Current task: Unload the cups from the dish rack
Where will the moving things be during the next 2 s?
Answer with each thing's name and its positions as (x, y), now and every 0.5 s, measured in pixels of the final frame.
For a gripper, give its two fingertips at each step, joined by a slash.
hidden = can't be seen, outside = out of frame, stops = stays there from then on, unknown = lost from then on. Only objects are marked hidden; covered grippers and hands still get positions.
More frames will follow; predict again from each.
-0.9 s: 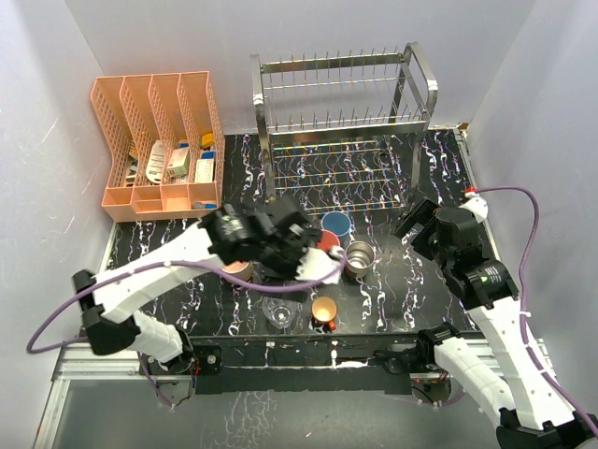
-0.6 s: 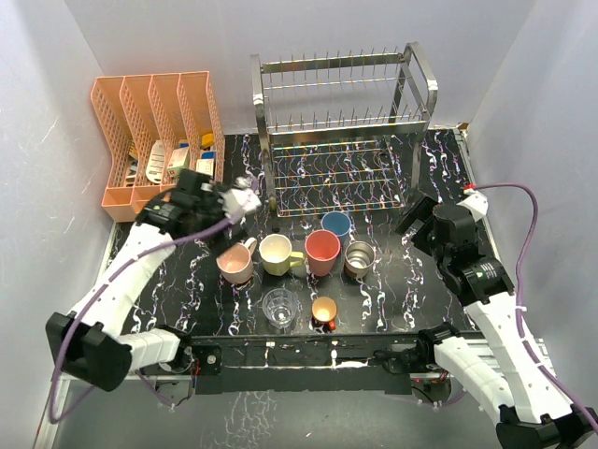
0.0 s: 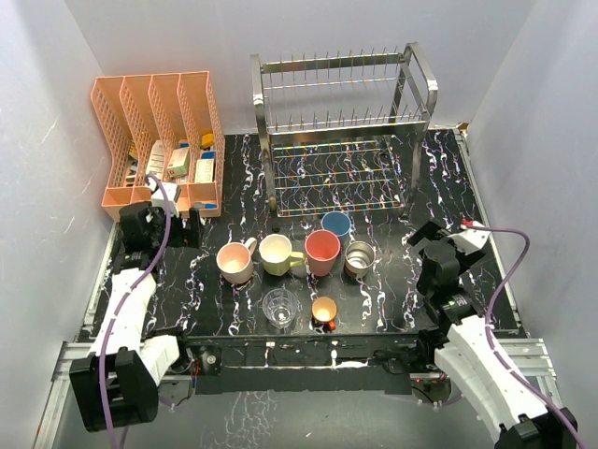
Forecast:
robot's left gripper: (173, 222)/(204, 227) (181, 233)/(210, 234) (177, 232)/(206, 231) (168, 238)/(197, 233) (168, 236)/(198, 231)
robot's right gripper: (425, 226)/(456, 246) (421, 226)/(452, 243) (423, 227)/(452, 246) (405, 220)/(438, 228) (405, 222)/(437, 230)

